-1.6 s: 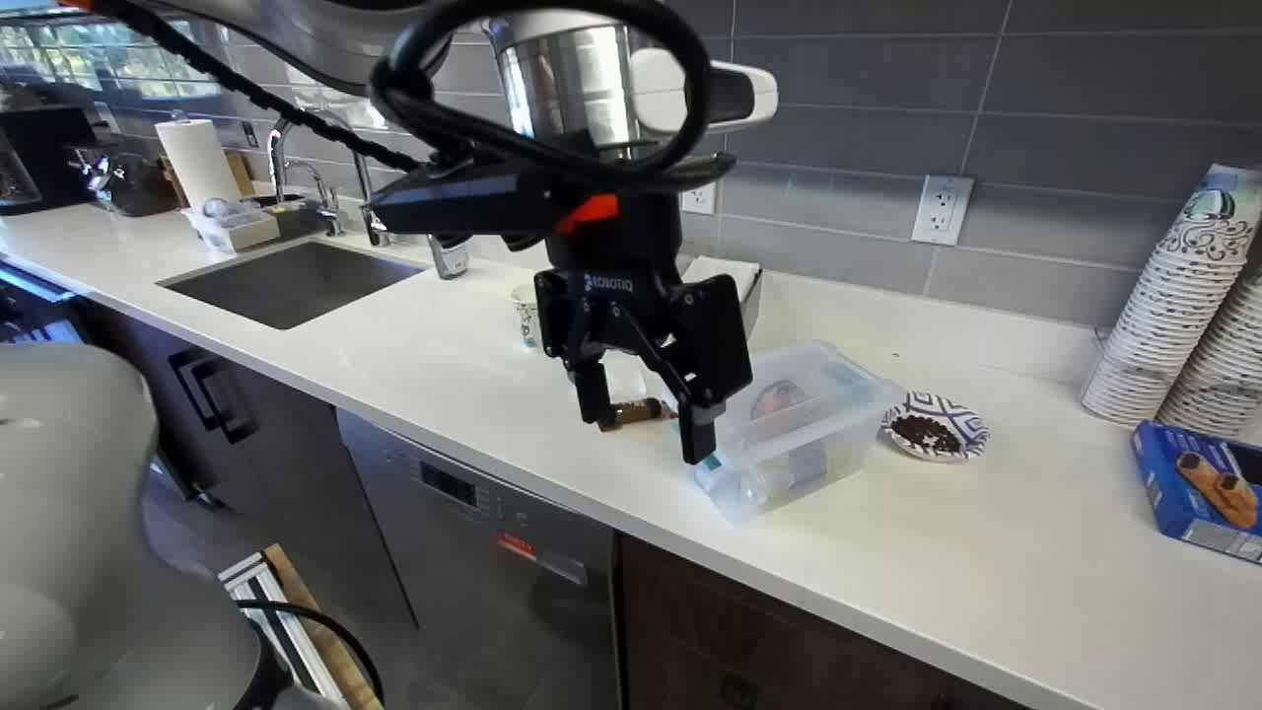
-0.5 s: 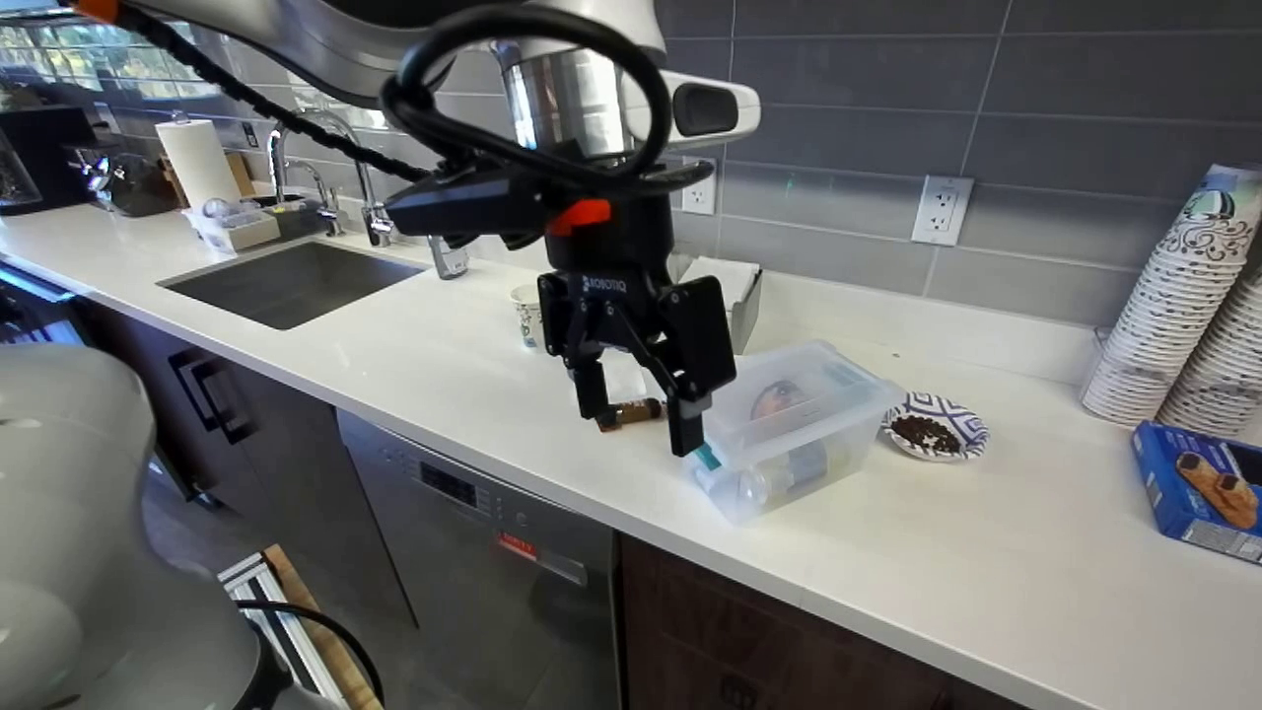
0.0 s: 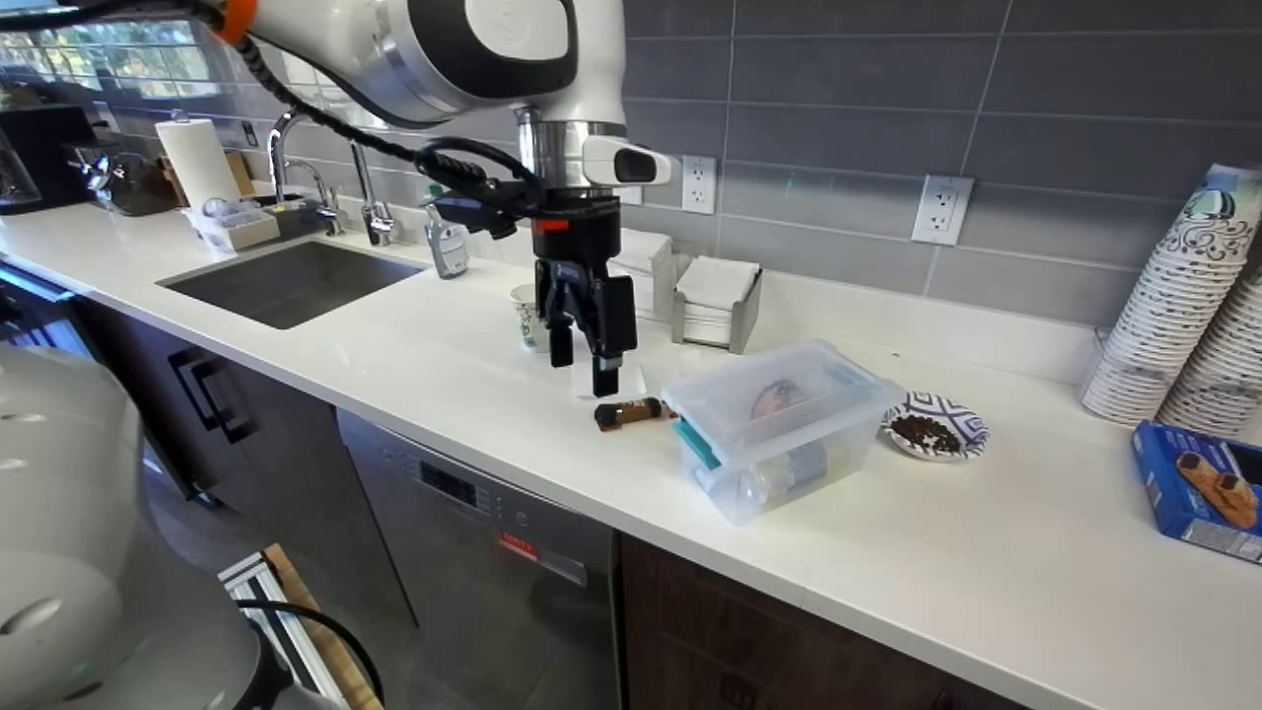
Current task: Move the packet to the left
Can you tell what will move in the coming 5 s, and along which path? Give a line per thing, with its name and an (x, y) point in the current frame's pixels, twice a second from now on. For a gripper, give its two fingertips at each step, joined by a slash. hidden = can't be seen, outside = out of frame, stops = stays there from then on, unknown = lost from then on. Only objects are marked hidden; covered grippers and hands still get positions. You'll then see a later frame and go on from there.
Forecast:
gripper: (609, 395)/(567, 369) (607, 372)/(590, 341) (615, 362)/(601, 333) (614, 365)/(600, 336) (612, 368)/(598, 338) (606, 384)/(588, 352) (618, 397)/(597, 365) (626, 405)/(603, 374) (632, 417)/(612, 391) (635, 421)/(618, 398) (637, 425)/(622, 406)

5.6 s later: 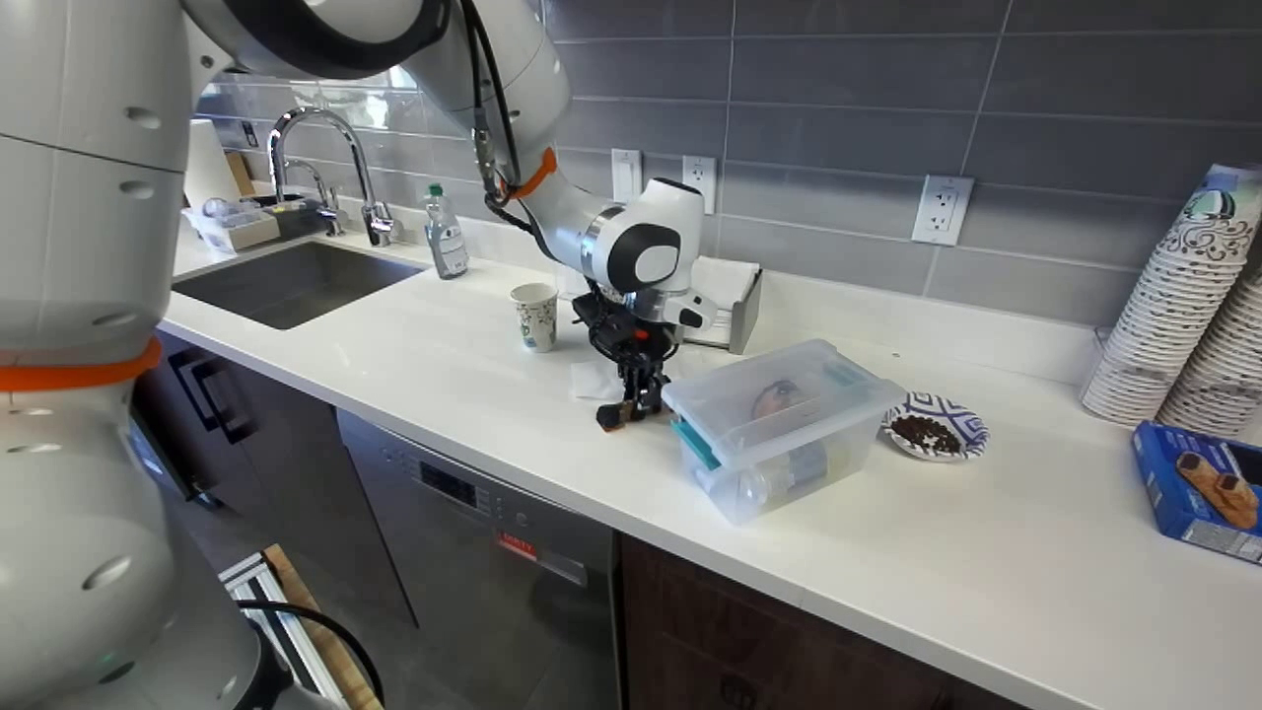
brown snack packet: (633, 408) (645, 377) (644, 318) (601, 272) (586, 260) (564, 225) (523, 205) (505, 220) (503, 245) (501, 270) (509, 287)
gripper: (638, 418)/(630, 408) (646, 392)/(638, 384) (650, 325)/(641, 318) (604, 267)/(593, 262) (590, 266)/(579, 259) (571, 224)/(560, 218) (520, 199)/(508, 194) (500, 228)/(489, 222) (494, 256)/(483, 250) (500, 279)/(489, 275) (512, 289)/(501, 285)

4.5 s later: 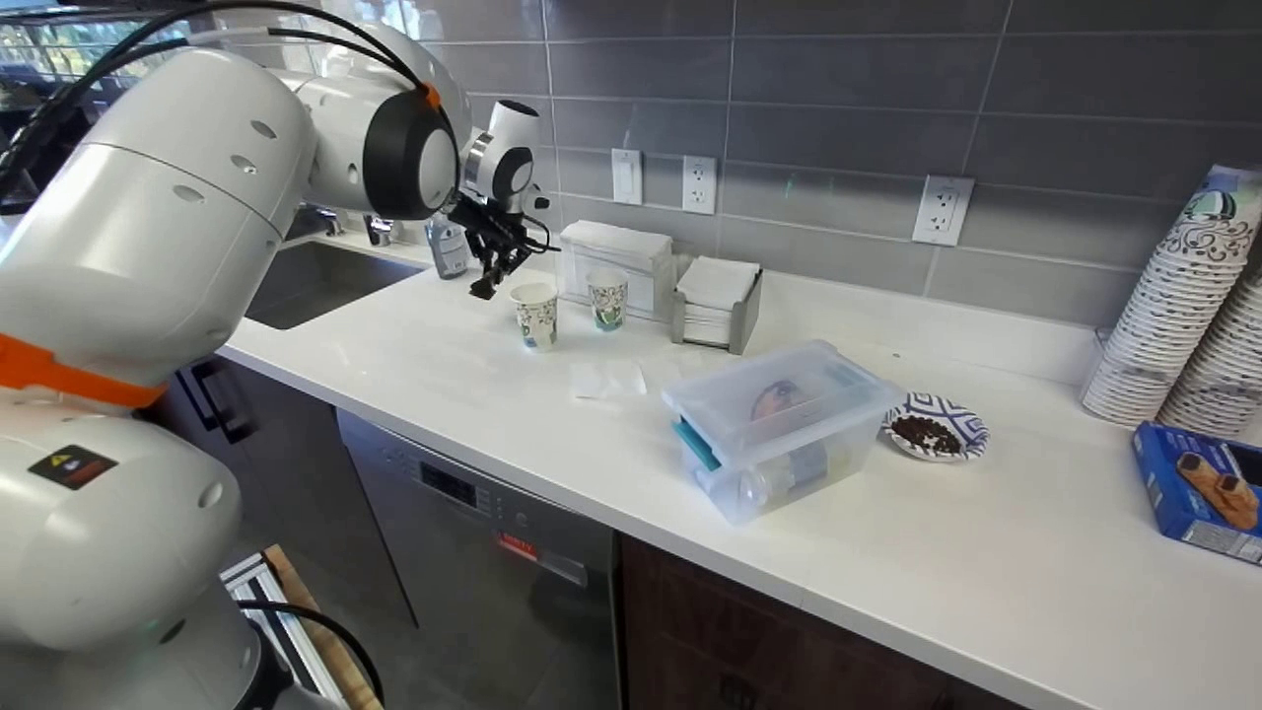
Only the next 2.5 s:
brown snack packet: (501, 272) (509, 288) (517, 303) stops
gripper: (501, 280)/(490, 276) (513, 289)/(501, 285) (533, 240)/(500, 230) (537, 205)/(496, 197) (553, 215)/(511, 218) (557, 178)/(510, 180)

